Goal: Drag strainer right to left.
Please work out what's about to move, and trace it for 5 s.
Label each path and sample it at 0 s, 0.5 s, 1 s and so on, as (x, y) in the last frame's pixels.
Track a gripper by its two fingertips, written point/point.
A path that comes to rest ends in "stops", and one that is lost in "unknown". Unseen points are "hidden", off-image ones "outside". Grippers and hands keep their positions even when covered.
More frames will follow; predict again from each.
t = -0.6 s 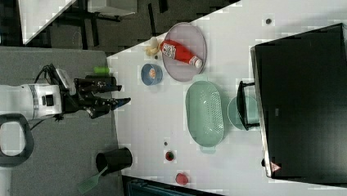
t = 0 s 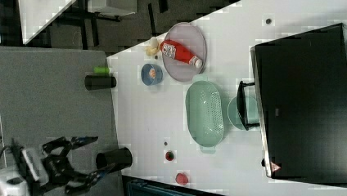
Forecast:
green oval strainer: (205, 114) (205, 114) (205, 114) (204, 113) (202, 113) (193, 114) (184, 115) (173, 117) (162, 119) (153, 120) (147, 119)
robot gripper: (98, 138)/(114, 166) (145, 124)/(156, 149) (192, 109)/(198, 131) (202, 104)/(206, 126) (200, 103)/(204, 123) (189, 108)/(194, 128) (180, 106)/(183, 126) (171, 107)/(172, 126) (162, 110)/(163, 128) (154, 112)/(155, 129) (148, 111)/(149, 128)

